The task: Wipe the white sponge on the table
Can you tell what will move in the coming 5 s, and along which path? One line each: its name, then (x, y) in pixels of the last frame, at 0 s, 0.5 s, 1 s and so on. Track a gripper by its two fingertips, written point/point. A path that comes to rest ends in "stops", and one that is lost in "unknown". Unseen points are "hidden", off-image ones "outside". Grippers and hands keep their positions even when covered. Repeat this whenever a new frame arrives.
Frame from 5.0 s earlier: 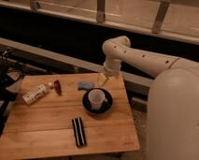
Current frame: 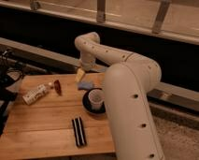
blue-grey sponge: (86, 86) (86, 85) (87, 85) (87, 85) (88, 85) (89, 84) (89, 84) (90, 84) (90, 84) stops
robot's right gripper: (78, 85)/(93, 71) (78, 86)/(93, 72) (78, 86)/(93, 73) (78, 87)/(93, 74) (77, 90)/(92, 76) (74, 93)/(87, 79) (74, 93)/(88, 79) (74, 95)/(87, 80) (78, 91)/(93, 80) (81, 91)/(91, 85) (85, 88)/(88, 86)

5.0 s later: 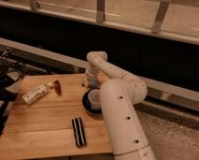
blue-grey sponge: (92, 83) (90, 85) (88, 86) (86, 88) (85, 90) (83, 91) (81, 93) (80, 95) (78, 96) (76, 98) (74, 100)
robot's right gripper: (85, 88)/(88, 86) (86, 87)/(87, 87) (86, 87)/(87, 86) (83, 89)/(84, 89) (81, 92)/(82, 91) (80, 93)/(81, 93) (77, 96)/(78, 95) (75, 98)/(76, 97) (71, 100)/(72, 99) (69, 102)/(70, 101) (69, 103)/(70, 102)

